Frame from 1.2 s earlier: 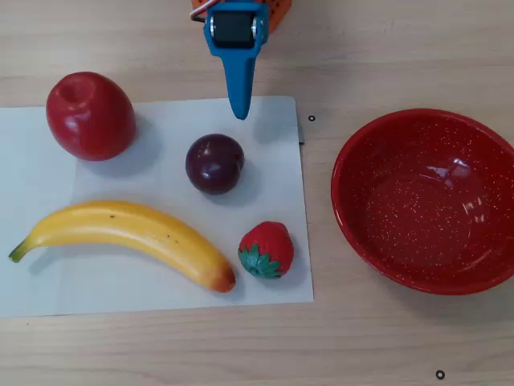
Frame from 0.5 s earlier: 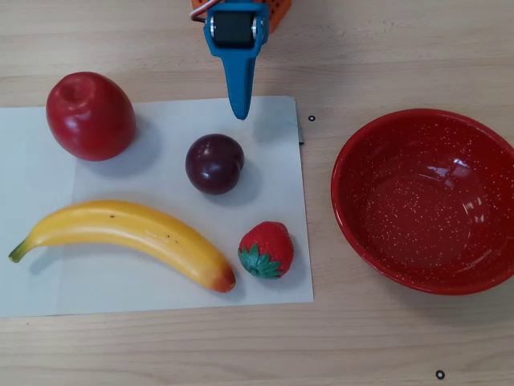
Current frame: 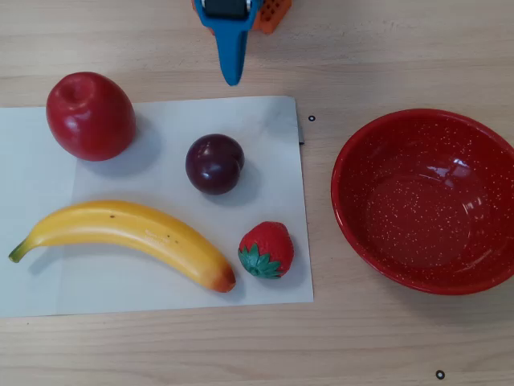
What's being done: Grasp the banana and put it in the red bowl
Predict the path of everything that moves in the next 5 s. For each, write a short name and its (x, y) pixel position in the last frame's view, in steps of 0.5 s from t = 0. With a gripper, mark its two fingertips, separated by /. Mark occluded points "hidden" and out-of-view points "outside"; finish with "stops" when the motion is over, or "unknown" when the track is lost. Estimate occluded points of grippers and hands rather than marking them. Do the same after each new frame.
yellow banana: (126, 231) (126, 231) (126, 231) (126, 231) (126, 231) (126, 231) (127, 230) (130, 221) (137, 182) (144, 143) (171, 112)
red strawberry: (266, 250) (266, 250) (266, 250) (266, 250) (266, 250) (266, 250) (271, 248) (283, 243) (287, 241) (291, 240) (294, 239)
blue gripper: (232, 84)/(233, 79) (198, 71)/(202, 66) (158, 105)/(166, 100) (134, 181)/(143, 159) (119, 253)/(133, 197) (114, 289)/(132, 203) (125, 285)/(136, 209) (137, 250)/(141, 205) (146, 215)/(150, 170) (154, 180)/(160, 136) (182, 153)/(185, 109)

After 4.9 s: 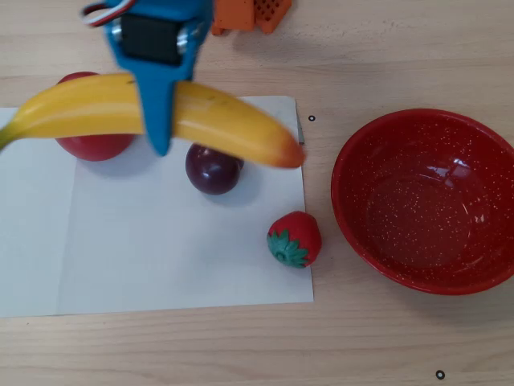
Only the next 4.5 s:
yellow banana: (149, 112) (257, 114) (365, 115) (452, 124) (454, 162) (454, 186) stops
blue gripper: (161, 153)/(167, 109) (266, 152)/(256, 112) (371, 150)/(345, 115) (451, 145)/(415, 116) (429, 121)/(412, 108) (382, 84)/(379, 80) (305, 42)/(304, 37) (254, 70)/(254, 64) (240, 120)/(240, 111) (240, 119)/(240, 109)

